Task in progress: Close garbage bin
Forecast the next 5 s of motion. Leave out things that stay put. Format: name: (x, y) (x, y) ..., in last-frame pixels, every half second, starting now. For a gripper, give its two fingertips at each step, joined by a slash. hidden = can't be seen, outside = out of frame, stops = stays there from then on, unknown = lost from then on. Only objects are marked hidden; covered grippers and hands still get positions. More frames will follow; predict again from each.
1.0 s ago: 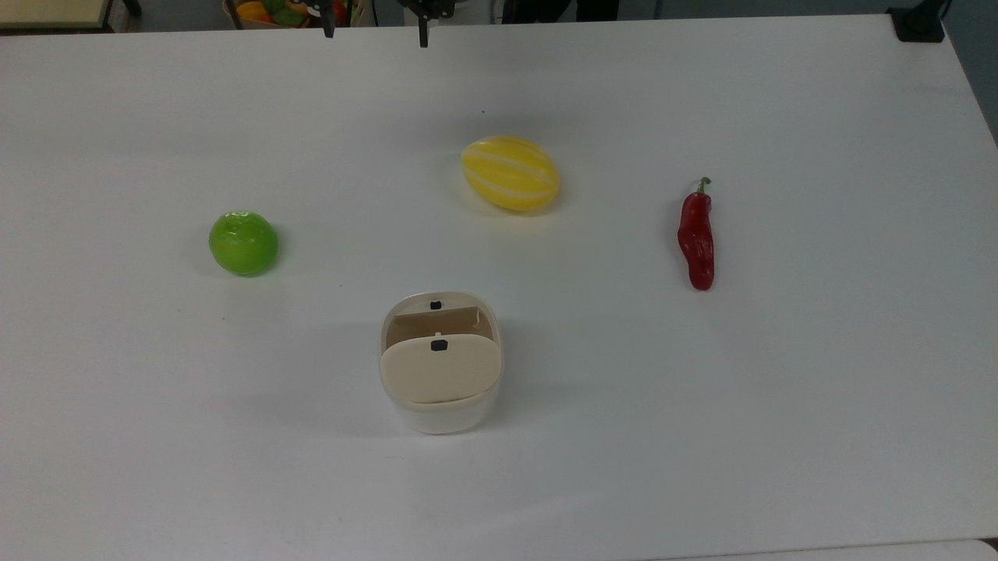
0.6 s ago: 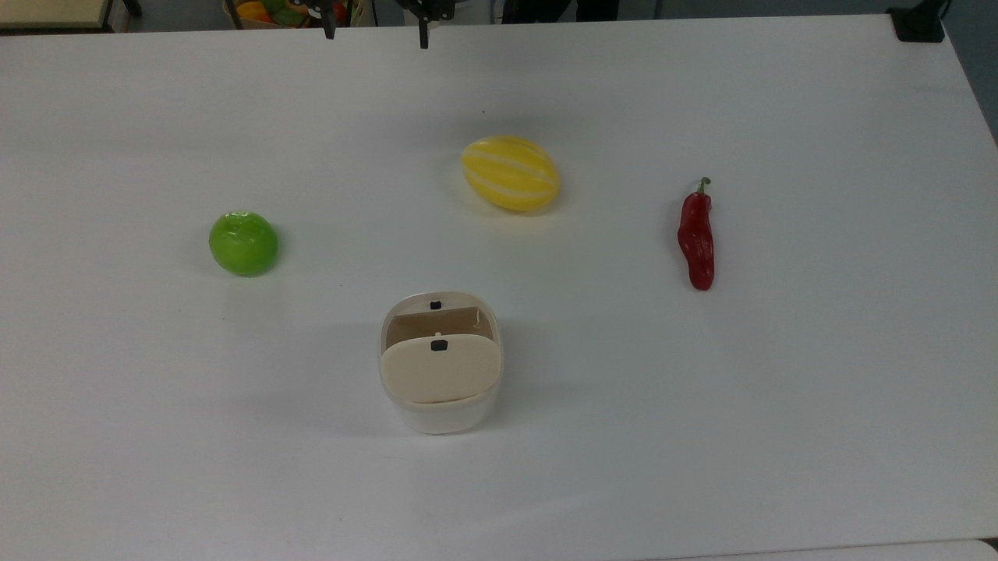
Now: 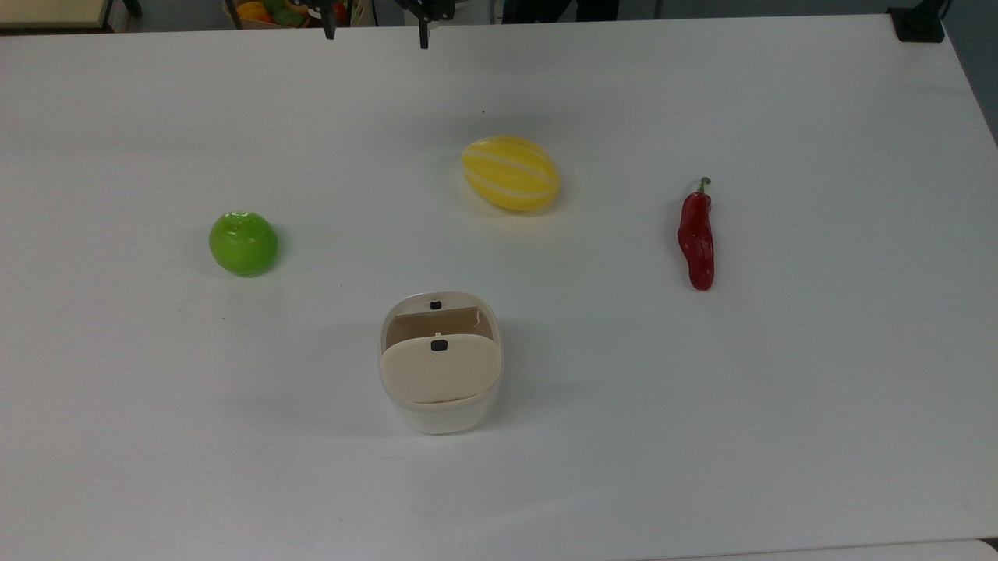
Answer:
gripper: (339, 38)/(423, 47) (354, 48)/(408, 53) (381, 55)/(382, 55) (382, 81)/(383, 81) (375, 162)/(376, 162) (372, 240)/(373, 240) (396, 313)/(397, 313) (423, 360)/(424, 360) stops

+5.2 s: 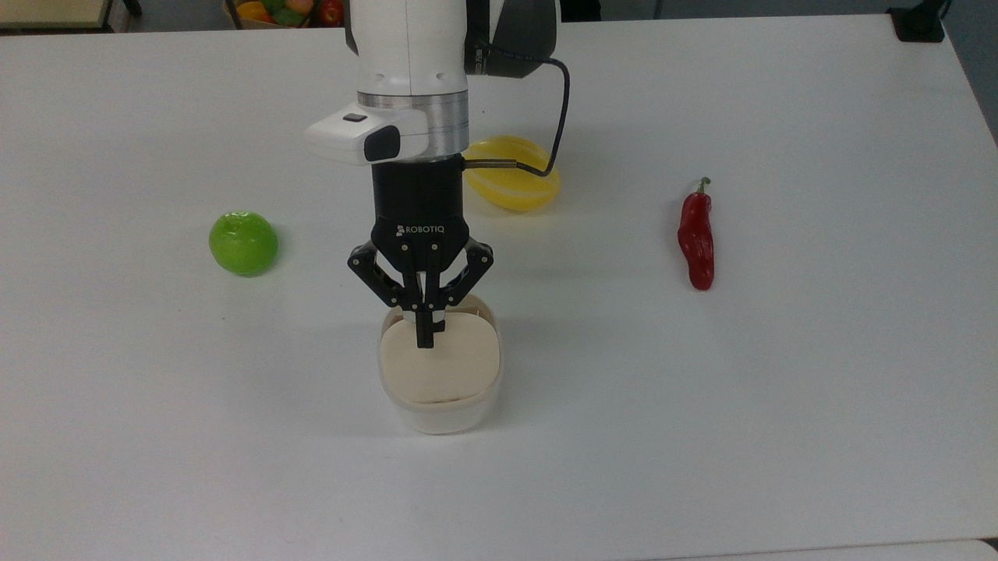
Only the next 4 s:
gripper: (425, 345)/(426, 345) (426, 330)/(427, 330) (428, 320)/(429, 320) (432, 320)/(432, 320) (433, 320)/(434, 320) (435, 320)/(435, 320) (439, 304)/(440, 304) (428, 217)/(429, 217) (404, 71)/(408, 71)

